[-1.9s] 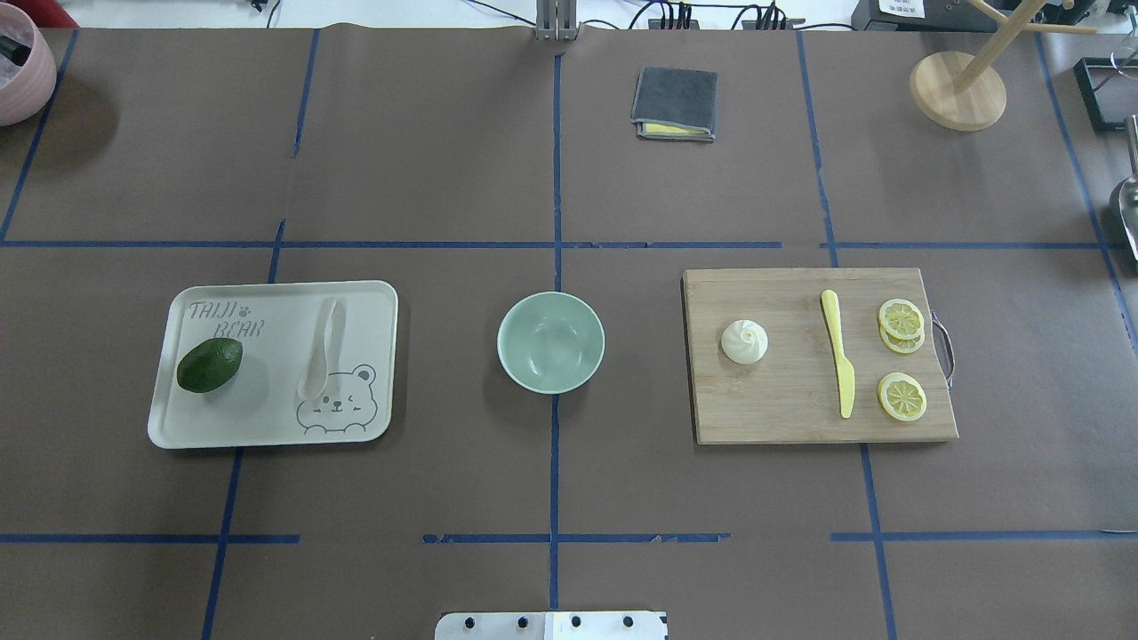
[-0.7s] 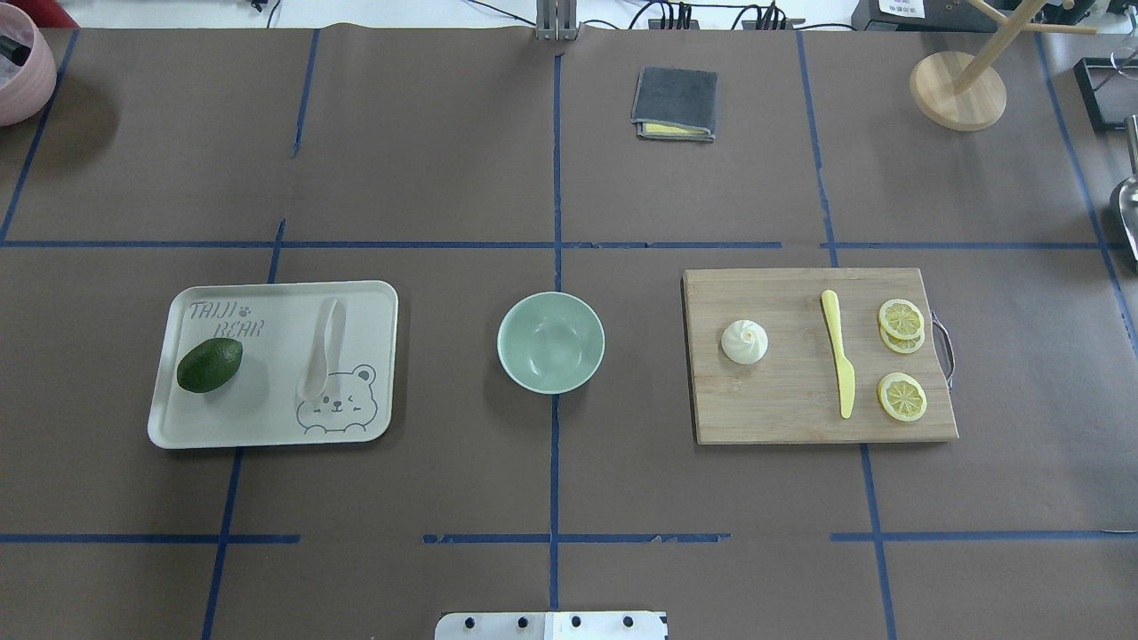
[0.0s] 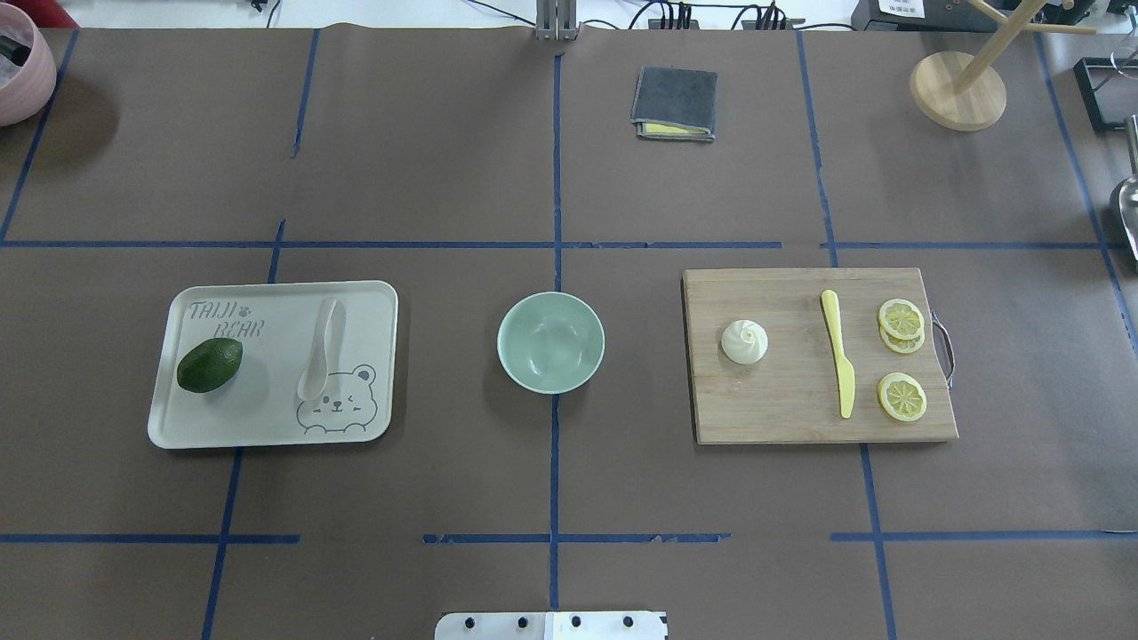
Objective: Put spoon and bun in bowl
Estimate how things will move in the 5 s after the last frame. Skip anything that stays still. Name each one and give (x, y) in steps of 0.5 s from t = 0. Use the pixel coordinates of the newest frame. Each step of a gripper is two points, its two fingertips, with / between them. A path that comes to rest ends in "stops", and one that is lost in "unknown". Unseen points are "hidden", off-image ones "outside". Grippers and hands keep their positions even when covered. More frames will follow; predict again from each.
white ceramic spoon: (320, 354) (320, 354) (320, 354) (320, 354) (320, 354) (321, 354) (396, 329) (500, 327) (553, 330) stops
robot's left gripper: outside (145, 233)/(194, 257) (235, 259)/(296, 273) (299, 316)/(347, 323) (313, 332)/(351, 338) (332, 334)/(341, 335) (392, 312)/(397, 312) (511, 295)/(516, 293) (553, 317)/(564, 311) (497, 314)/(546, 301) (313, 239)/(379, 259)

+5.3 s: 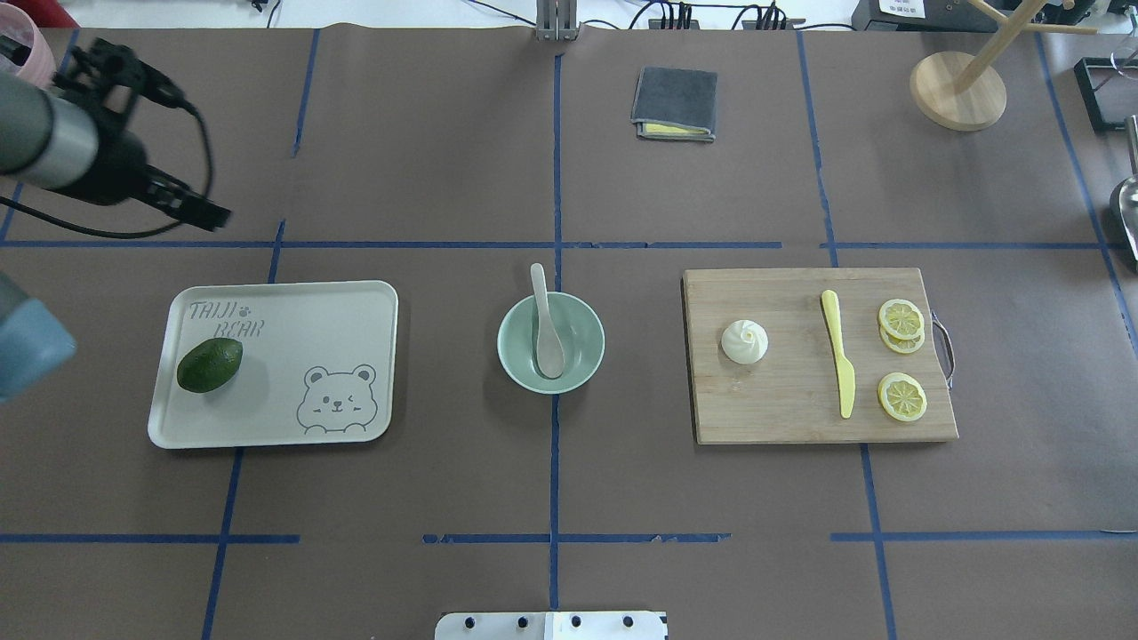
white steamed bun: (743, 341) (743, 341) (743, 341) (743, 341) (743, 341) (738, 341) (685, 330) (602, 320) (560, 338) (569, 353) (573, 359)
robot's left gripper: (160, 184)/(221, 219) outside outside outside outside outside outside outside outside outside outside
robot's right gripper: outside (1108, 215)/outside (949, 242)/(1011, 224) (775, 296)/(840, 282) (730, 333)/(777, 321) (743, 338)/(749, 336) (696, 321)/(700, 321) (587, 307)/(590, 306) (554, 326)/(563, 325) (540, 321)/(606, 314) (626, 266)/(698, 251)

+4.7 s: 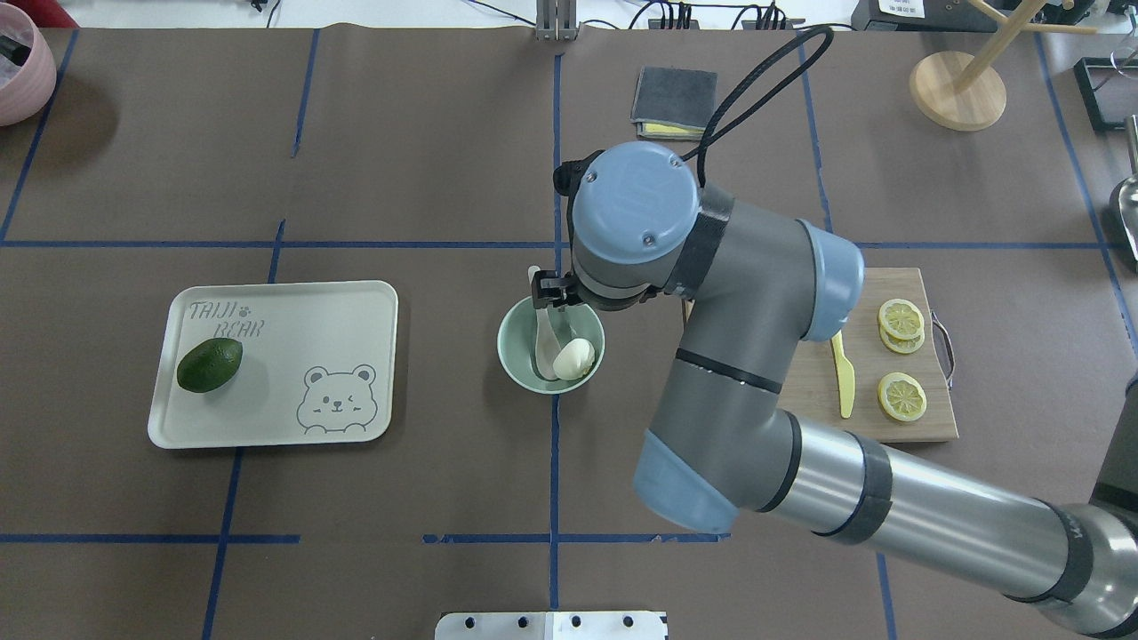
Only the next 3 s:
robot's right gripper: (564, 302)/(638, 293) (693, 238)/(762, 217) (911, 194)/(972, 161) outside outside outside outside

